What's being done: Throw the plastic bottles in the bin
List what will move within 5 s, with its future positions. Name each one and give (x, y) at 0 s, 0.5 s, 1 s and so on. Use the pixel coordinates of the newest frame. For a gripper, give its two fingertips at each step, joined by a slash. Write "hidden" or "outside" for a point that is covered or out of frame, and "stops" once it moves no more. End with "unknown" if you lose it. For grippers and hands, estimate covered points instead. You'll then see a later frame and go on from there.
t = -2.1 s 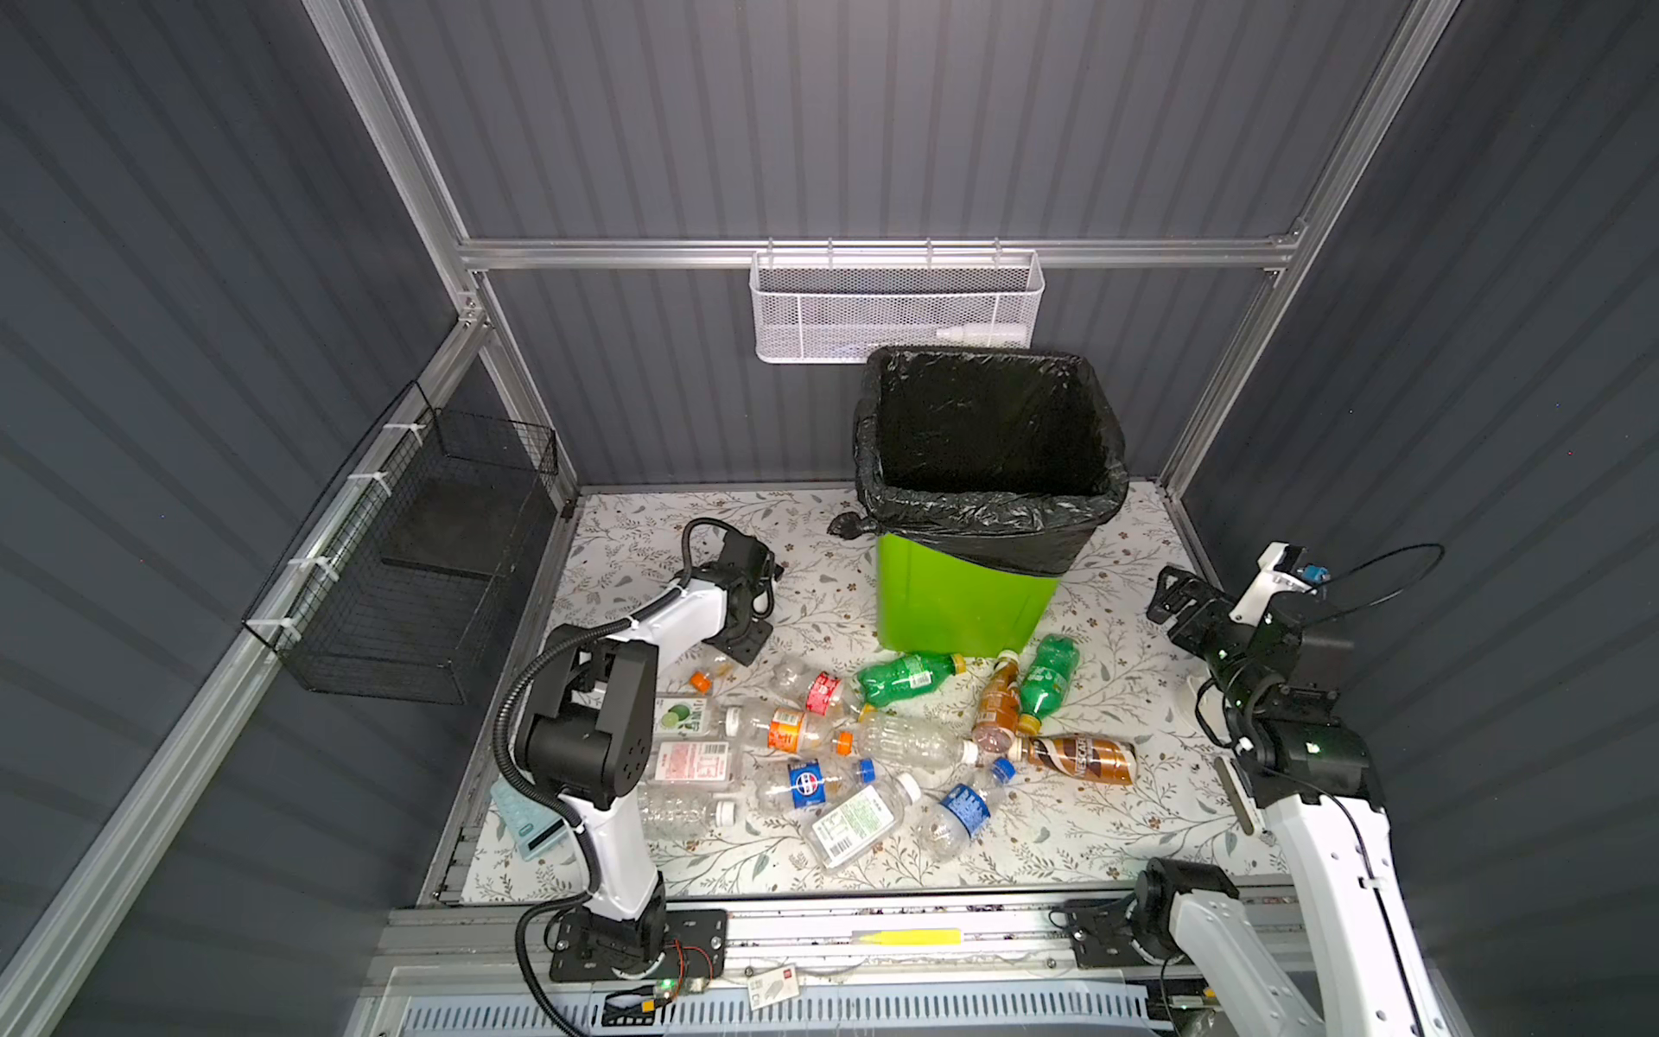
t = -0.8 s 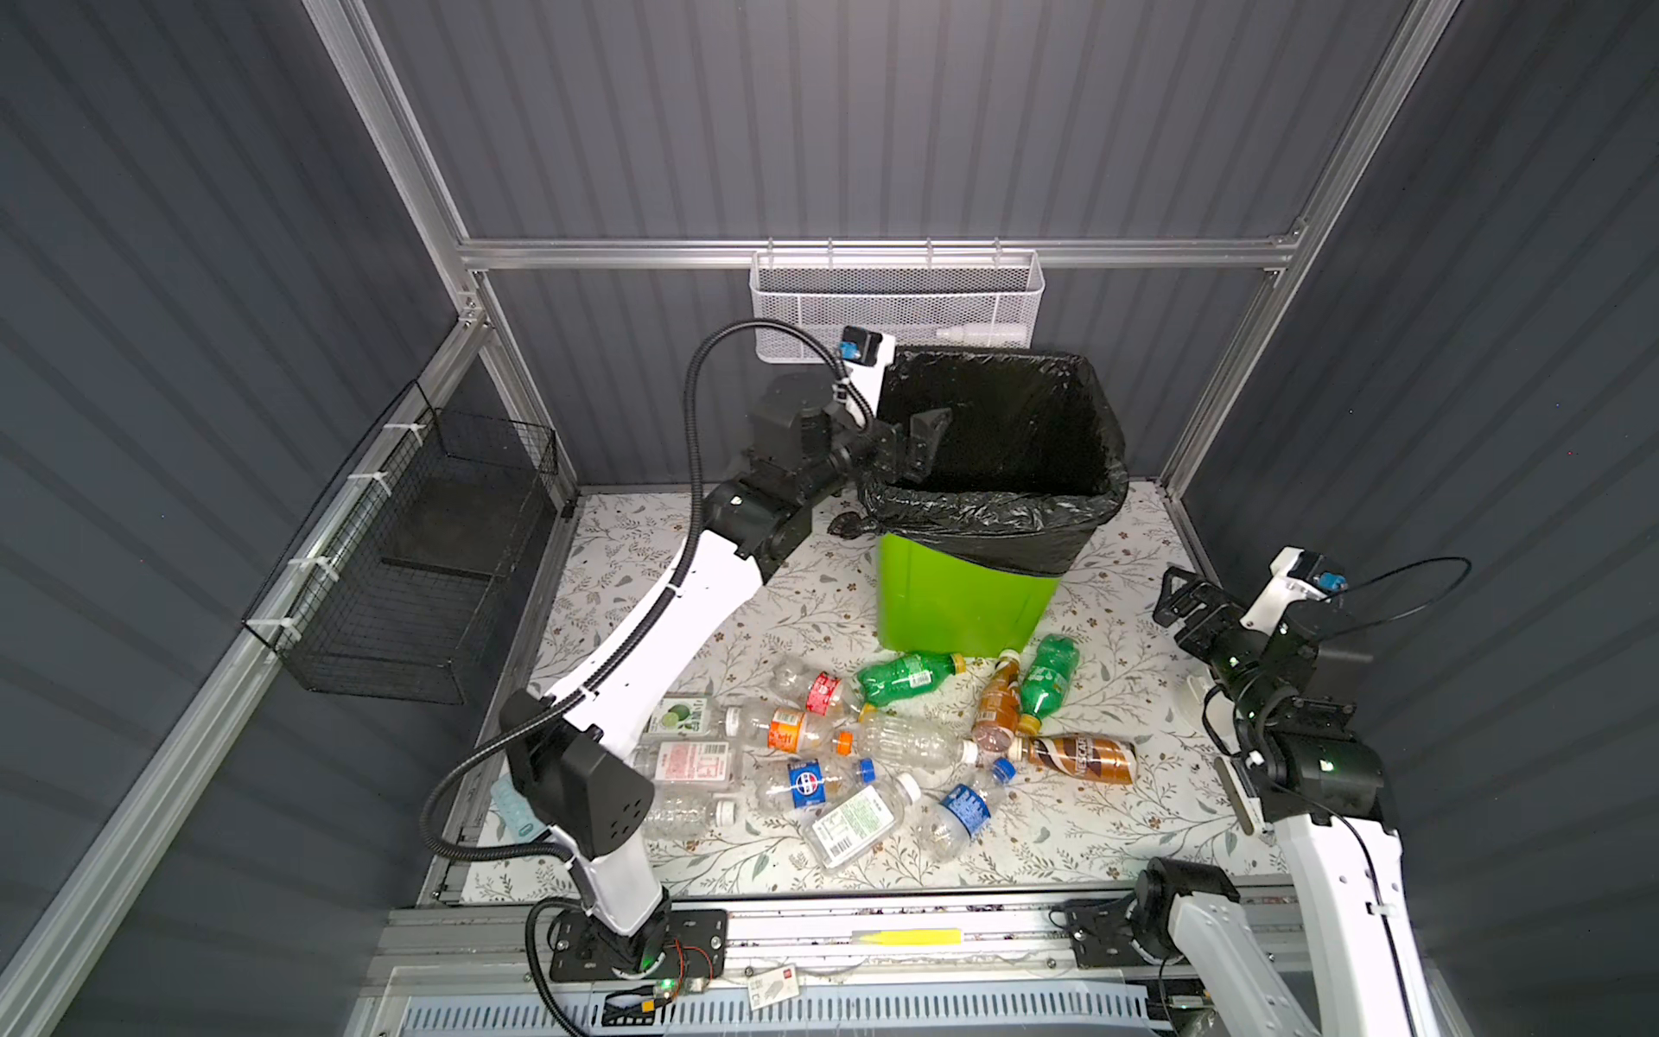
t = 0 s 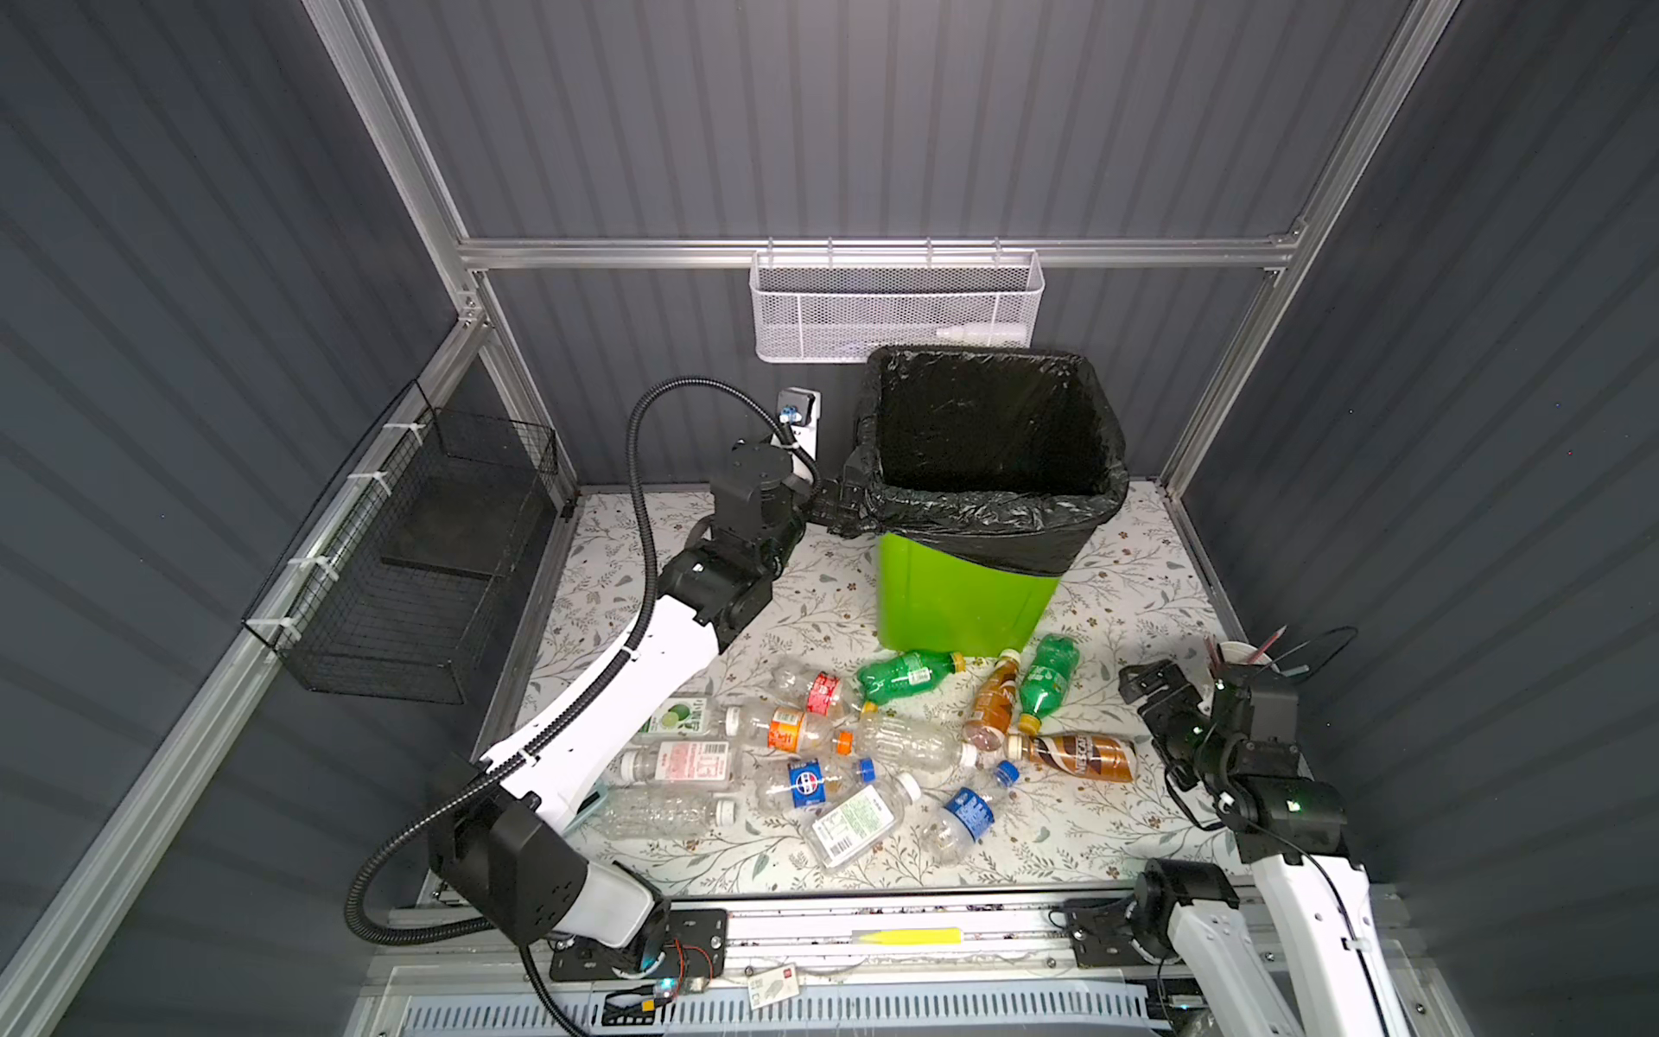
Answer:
blue-label water bottle: (967, 814) (964, 811) (964, 814) (968, 816) (975, 819) (1119, 632) (1263, 445) (967, 487) hidden hidden hidden
robot's left gripper: (775, 437)/(850, 453) (762, 479)/(834, 494) (752, 488)/(824, 501) (745, 497)/(816, 510) (734, 498)/(806, 508) (701, 519)/(771, 519) (712, 540)/(778, 542) (716, 563)/(780, 566) (727, 573)/(790, 580) stops
robot's right gripper: (1125, 667)/(1160, 724) (1059, 711)/(1098, 766) (985, 759)/(1031, 802) (953, 779)/(998, 816) (962, 789)/(991, 814) (1008, 677)/(1037, 690) (1226, 440)/(1291, 444) (1008, 421)/(1084, 412) (1116, 498)/(1191, 521) (1089, 703)/(1131, 758) (1073, 726)/(1111, 782)

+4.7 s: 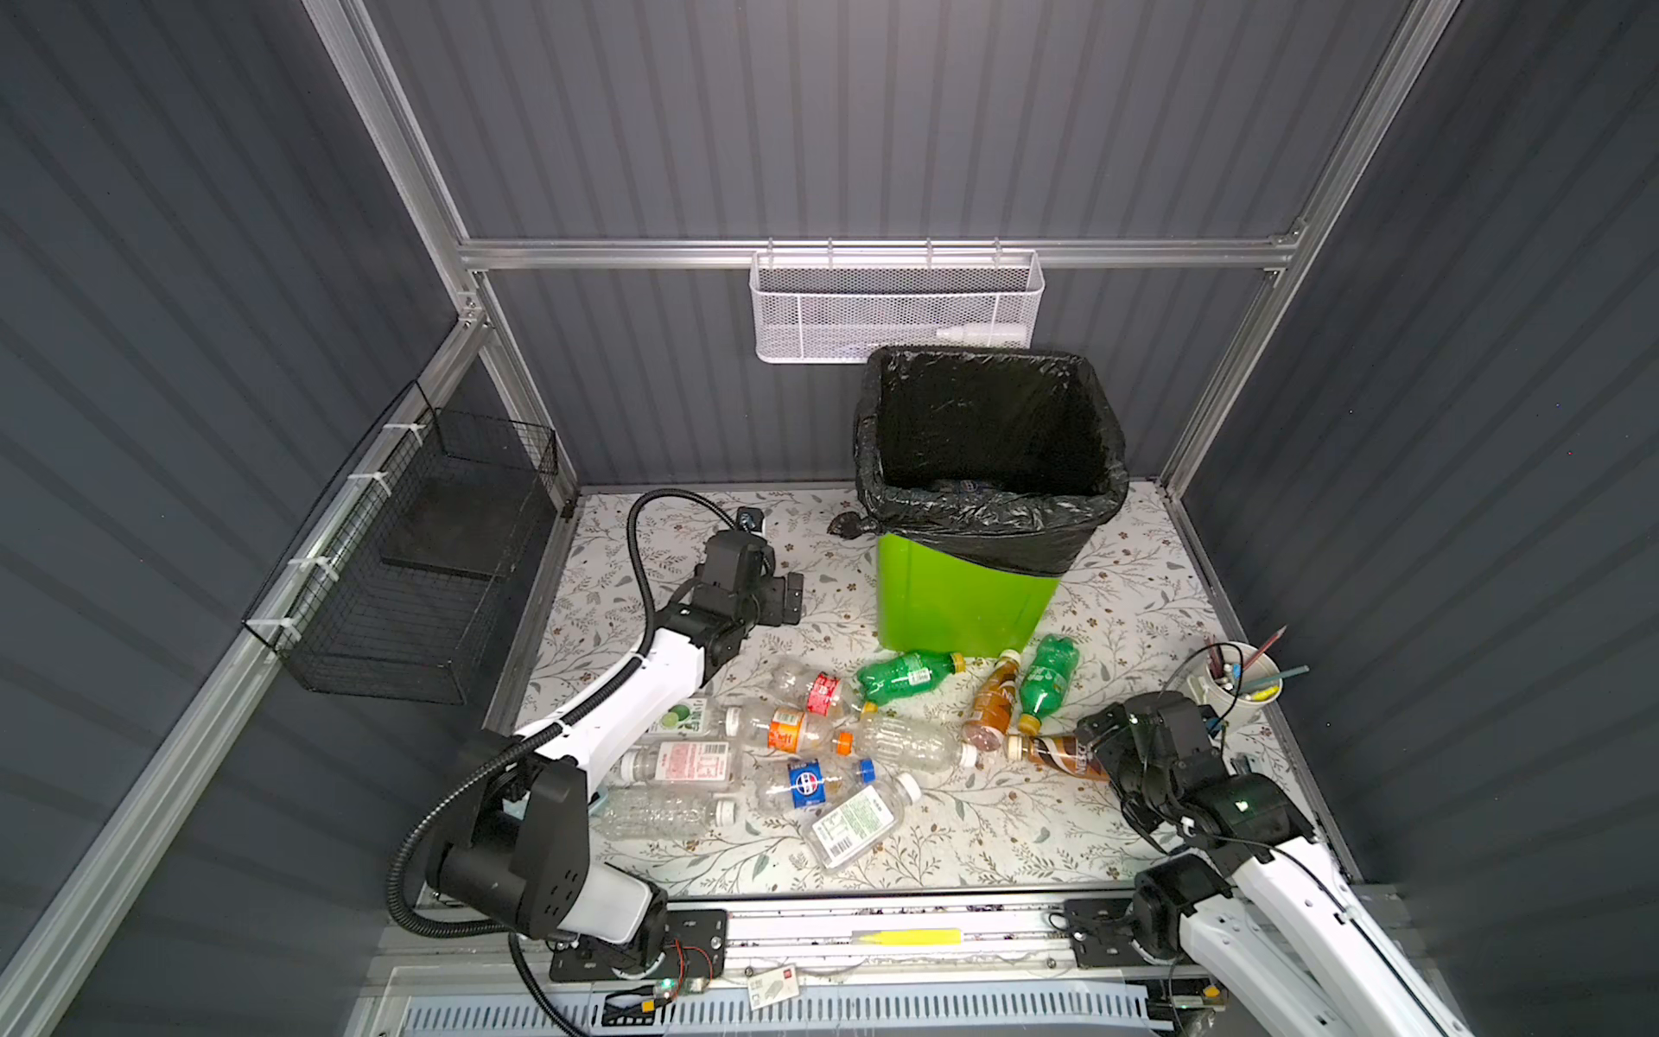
brown coffee bottle: (1078, 757) (1078, 757) (1078, 747) (1243, 579) (1325, 392) (989, 418) (925, 490) hidden hidden hidden hidden
green bottle with yellow cap: (1045, 682) (1045, 682) (1045, 682) (1045, 682) (1045, 682) (1045, 682) (1045, 682) (1045, 682) (1046, 685) (1058, 668) (1244, 507)
robot's right gripper: (1082, 719)/(1121, 778) (1075, 722)/(1109, 773) (1075, 724)/(1098, 755) (1131, 602)/(1158, 621) (1342, 355)/(1391, 369) (1039, 405)/(1111, 410) (1135, 518)/(1203, 549) (1055, 634)/(1107, 670) (1037, 655)/(1081, 686) (1039, 666)/(1068, 685) (1168, 494)/(1206, 510)

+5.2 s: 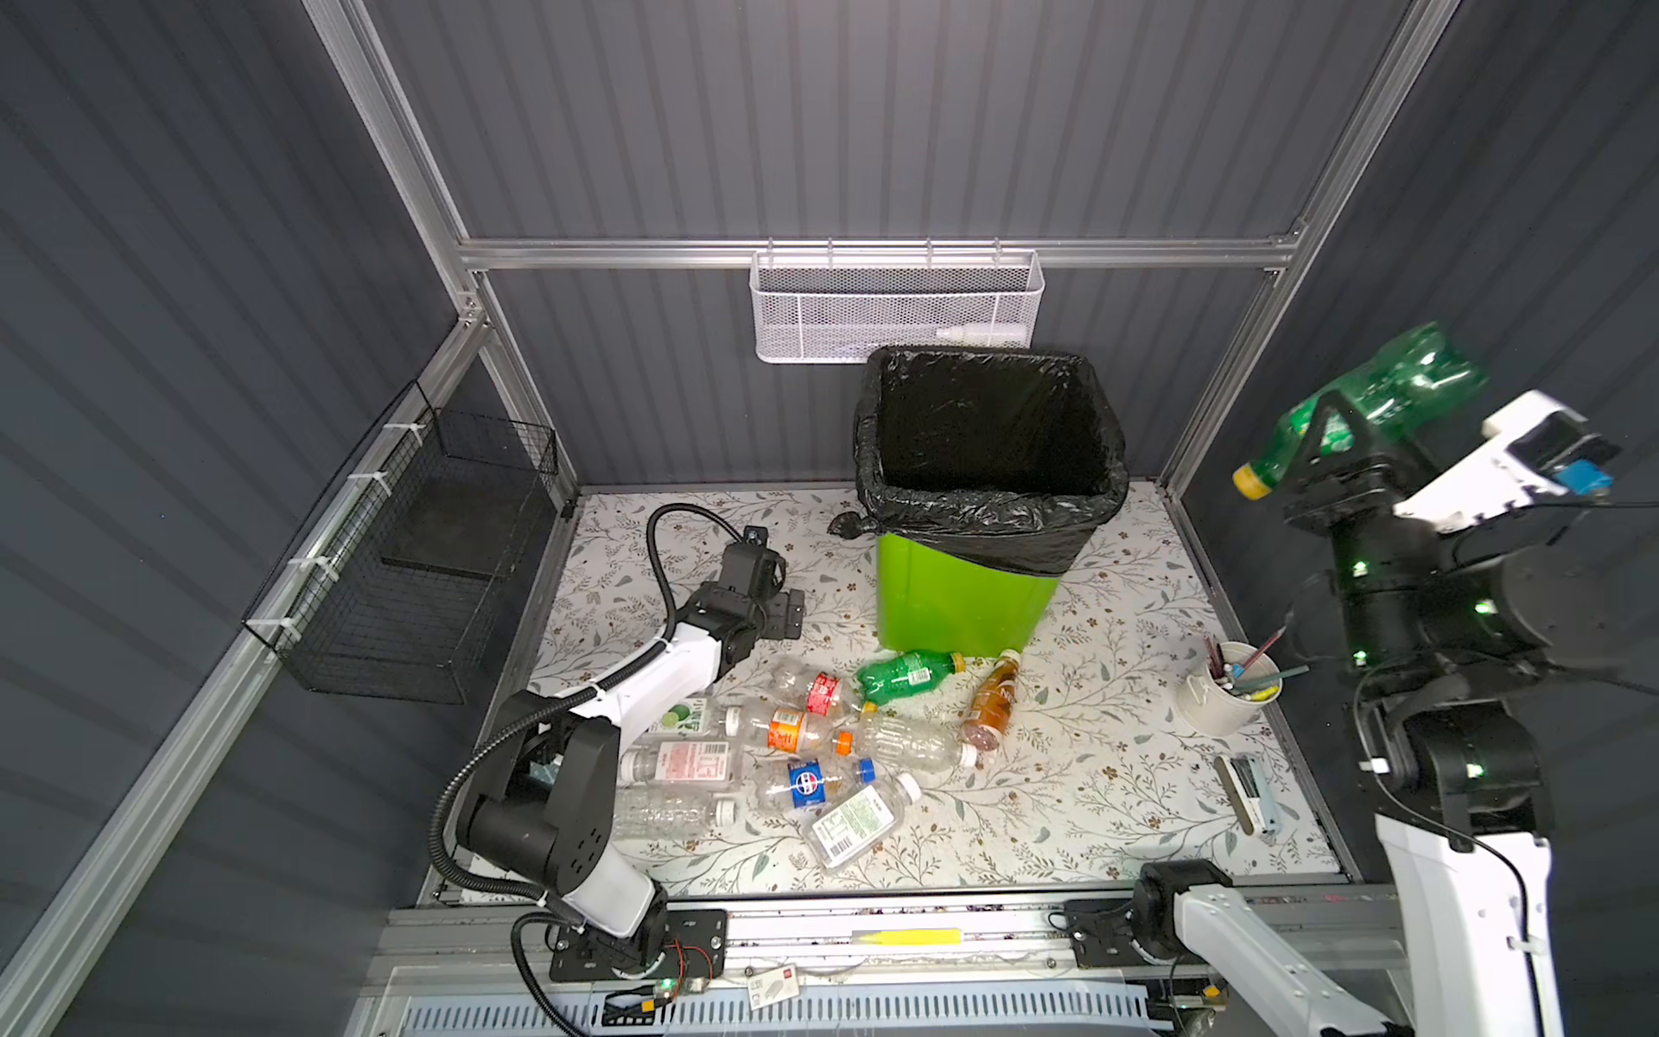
green bottle with yellow cap: (1364, 407) (967, 420) hidden hidden hidden hidden hidden hidden hidden hidden hidden
clear bottle with lime label: (679, 716) (679, 716) (679, 716) (679, 716) (679, 716) (679, 716) (679, 710) (692, 664) (855, 530) (982, 434) (967, 490)
robot's left gripper: (730, 595)/(791, 601) (717, 600)/(779, 600) (652, 662)/(714, 629) (624, 720)/(672, 668) (648, 726)/(692, 674) (662, 730)/(702, 678) (675, 716)/(705, 675) (681, 667)/(703, 634) (602, 336)/(630, 308) (895, 377)/(955, 381) (744, 388)/(823, 387)
robot's right gripper: (1302, 401)/(1349, 418) (1005, 375)/(1068, 381) (1160, 417)/(1235, 435) (1151, 514)/(1214, 545) (1157, 528)/(1214, 564) (1159, 534)/(1215, 571) (1168, 542)/(1224, 581) (1177, 547)/(1233, 587) (1193, 550)/(1249, 593) (1175, 556)/(1229, 594) (1146, 597)/(1188, 640)

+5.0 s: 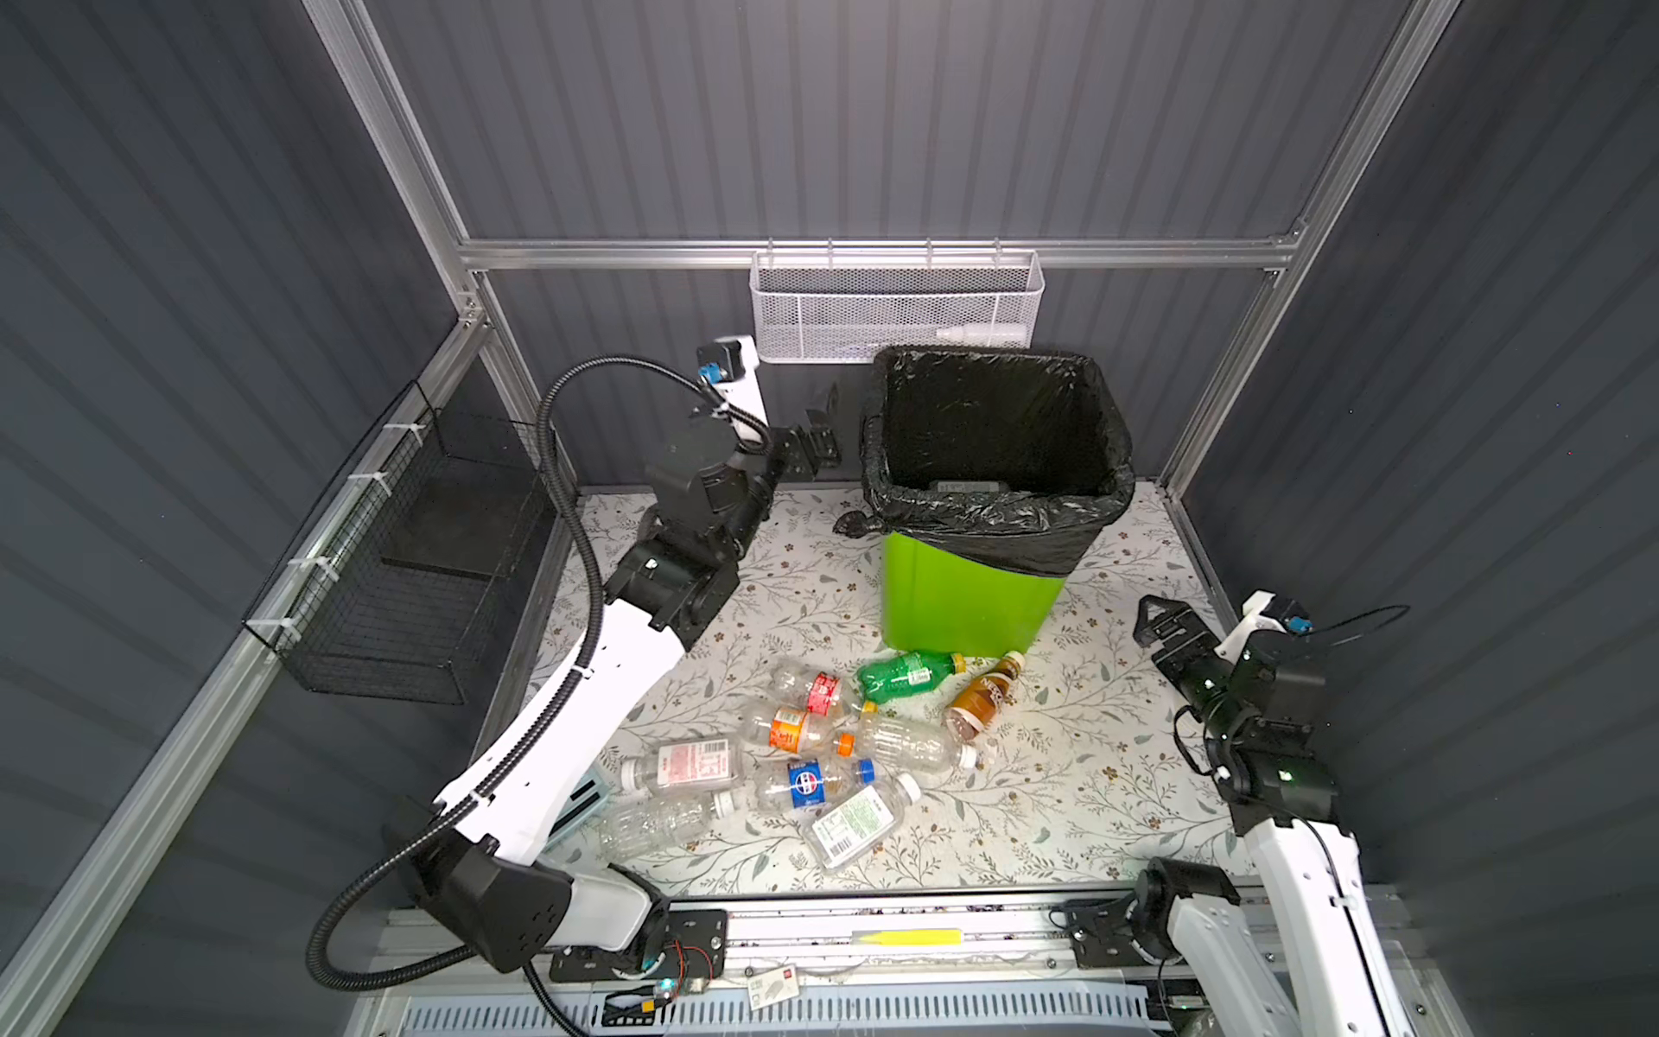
robot's left gripper: (744, 388)/(823, 387) (645, 568)/(709, 542) (625, 620)/(678, 580) (630, 623)/(681, 582) (632, 623)/(682, 582) (632, 626)/(683, 585) (633, 626)/(683, 585) (634, 628)/(684, 587) stops
robot's right gripper: (1146, 597)/(1188, 640) (1047, 638)/(1095, 660) (939, 701)/(993, 678) (892, 750)/(927, 706) (889, 757)/(911, 714) (890, 754)/(904, 722) (897, 714)/(910, 688) (925, 624)/(951, 593) (881, 740)/(903, 687) (884, 764)/(902, 712) (887, 762)/(900, 717)

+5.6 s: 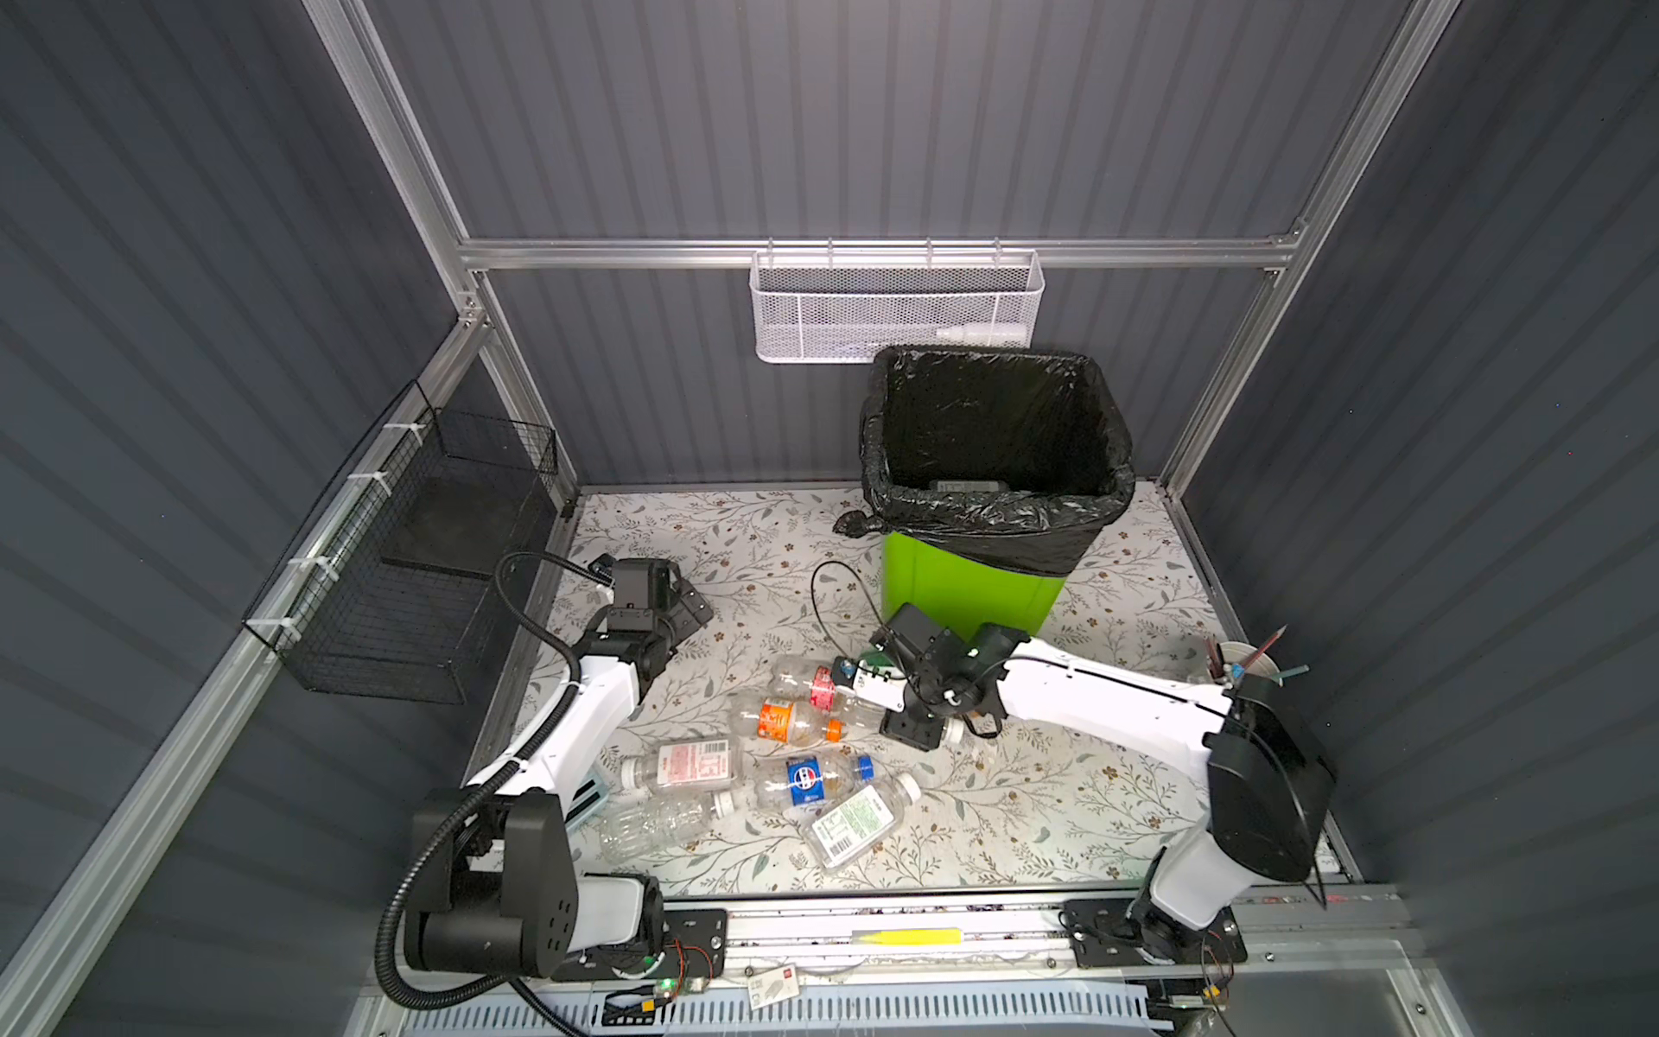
clear unlabelled bottle: (902, 721) (1042, 490) (1058, 327) (975, 490) stops
square bottle with white label: (858, 822) (858, 822) (858, 822) (858, 822) (858, 822) (858, 822) (858, 822) (862, 824) (898, 791) (886, 567) (931, 331)
robot's left gripper: (636, 636)/(687, 597) (643, 628)/(698, 596) (687, 617)/(751, 605) (786, 622)/(847, 656) (870, 703)/(908, 765) (859, 753)/(894, 813) (853, 782)/(886, 835) (854, 803)/(881, 847) (880, 779)/(904, 817) (864, 558)/(906, 591) (857, 304)/(923, 338)
robot's right gripper: (886, 732)/(897, 697) (956, 521)/(993, 481) (1020, 350)/(1070, 324) (1105, 395)/(1200, 376) (1136, 484)/(1217, 493) (1148, 501)/(1224, 517) (1150, 506)/(1224, 524) (1152, 510)/(1224, 529) (1155, 513)/(1227, 533) (1162, 513)/(1234, 533) (1169, 515)/(1241, 535)

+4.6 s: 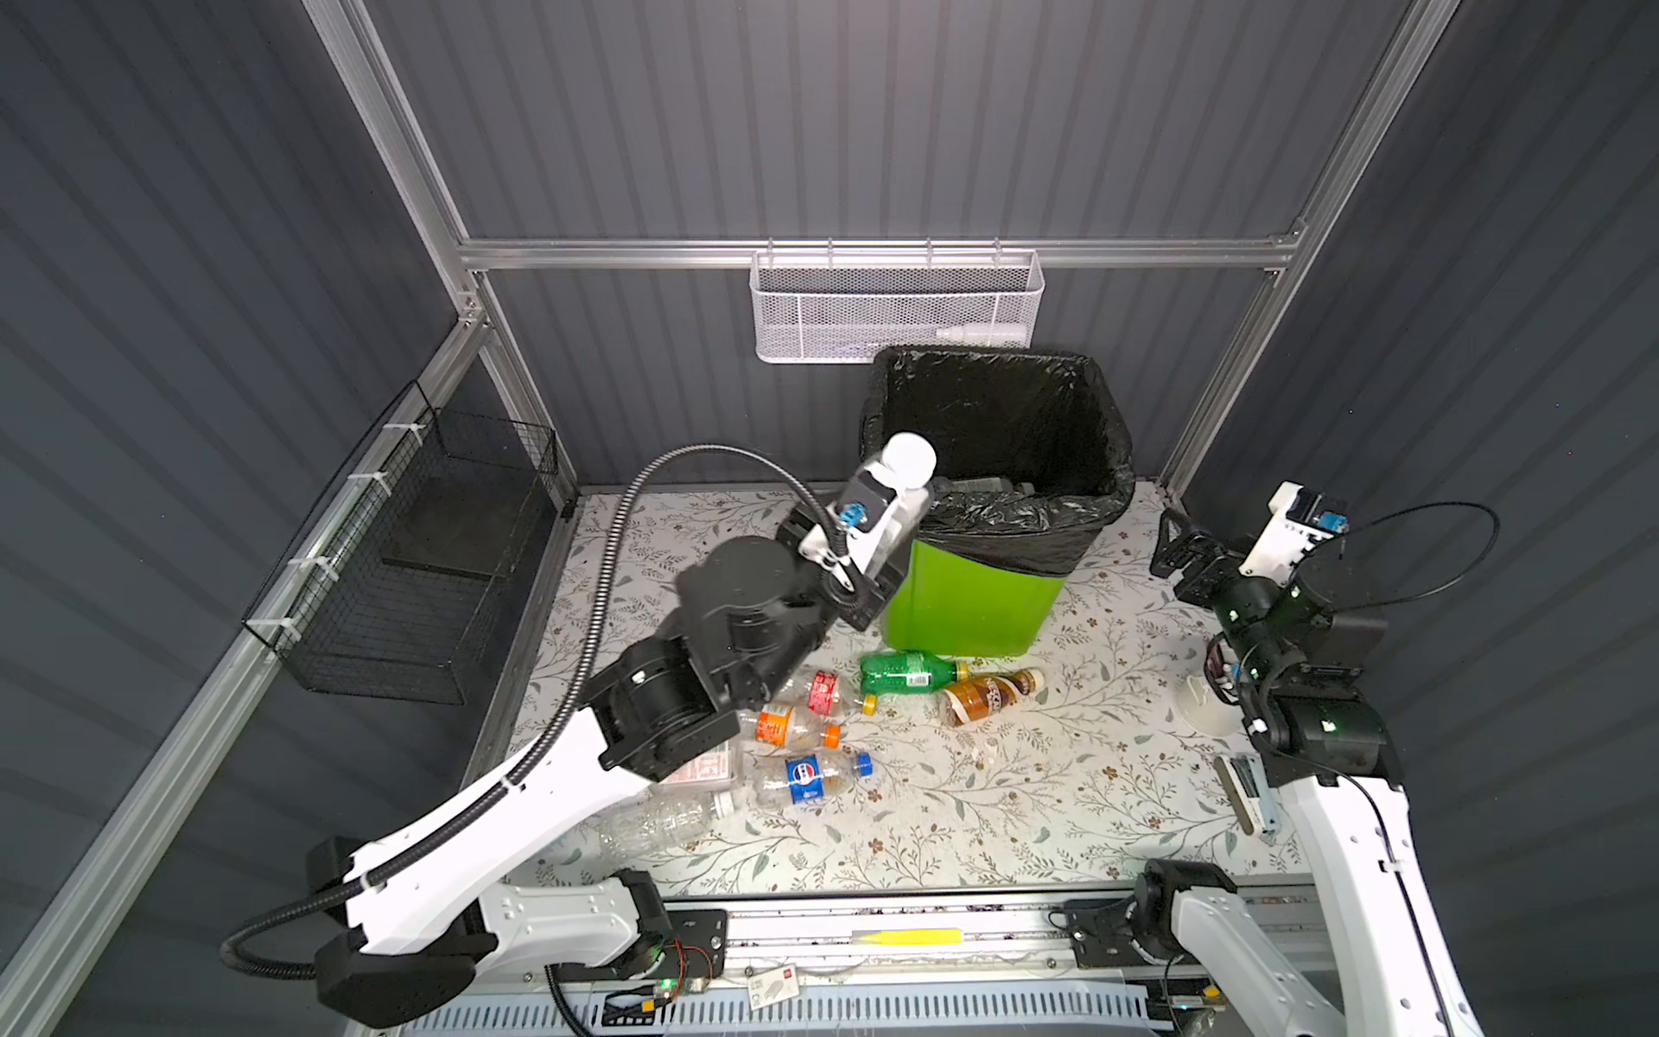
square bottle with white label: (881, 513) (943, 285) (985, 472) stops
amber bottle with cream cap: (988, 695) (988, 695) (988, 695) (988, 695) (988, 695) (988, 695) (1021, 665) (1195, 539) (1196, 450) (957, 487) hidden
robot's left gripper: (851, 499)/(900, 534) (899, 272)/(968, 310) (878, 359)/(959, 403) (790, 420)/(873, 445) (728, 504)/(801, 515) (723, 509)/(796, 518) (720, 512)/(793, 519) (718, 539)/(788, 545) (733, 569)/(799, 581) (779, 604)/(838, 641) (822, 703)/(849, 767)
robot's right gripper: (1163, 513)/(1235, 533) (1159, 518)/(1228, 537) (1144, 571)/(1195, 603) (1038, 635)/(1066, 681) (987, 658)/(1010, 704) (982, 674)/(998, 711) (999, 674)/(1011, 701) (1161, 537)/(1187, 555) (1165, 351)/(1222, 351) (1065, 413)/(1145, 407) (1135, 466)/(1208, 484)

